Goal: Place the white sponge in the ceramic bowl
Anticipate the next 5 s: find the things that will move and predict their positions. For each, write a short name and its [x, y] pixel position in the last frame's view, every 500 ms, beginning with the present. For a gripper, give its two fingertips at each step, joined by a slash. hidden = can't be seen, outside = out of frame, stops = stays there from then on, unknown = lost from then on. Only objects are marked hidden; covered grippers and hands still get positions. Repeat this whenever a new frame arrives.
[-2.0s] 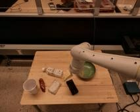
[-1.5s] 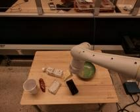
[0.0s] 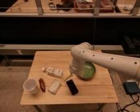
robot's right gripper: [79, 76]/[65, 81] [79, 76]/[65, 81] [79, 76]/[65, 81] [79, 76]/[65, 81] [79, 76]/[65, 81] [79, 76]/[65, 81] [79, 76]/[65, 81] [79, 75]/[64, 80] [69, 70]/[54, 74] [70, 70]/[54, 74] [67, 73]/[52, 76]

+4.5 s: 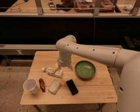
white sponge: [54, 87] [54, 87] [54, 87] [54, 87] [54, 87] [54, 87] [54, 87] [54, 87] [54, 87] [52, 89] [51, 85]
robot's right gripper: [70, 70]/[54, 74] [67, 73]/[52, 76] [65, 75]/[50, 79] [62, 77]/[47, 83] [62, 77]/[47, 82] [61, 76]/[47, 82] [60, 78]/[47, 84] [60, 78]/[47, 85] [58, 80]/[50, 85] [55, 83]/[53, 84] [53, 79]/[52, 80]

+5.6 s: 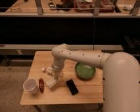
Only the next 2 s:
white sponge: [52, 82] [63, 77] [74, 72] [82, 68] [86, 69]
robot's right gripper: [55, 76]/[54, 77] [62, 74]/[61, 74] [75, 67]/[75, 67] [86, 65]/[85, 65] [92, 69]/[86, 67]

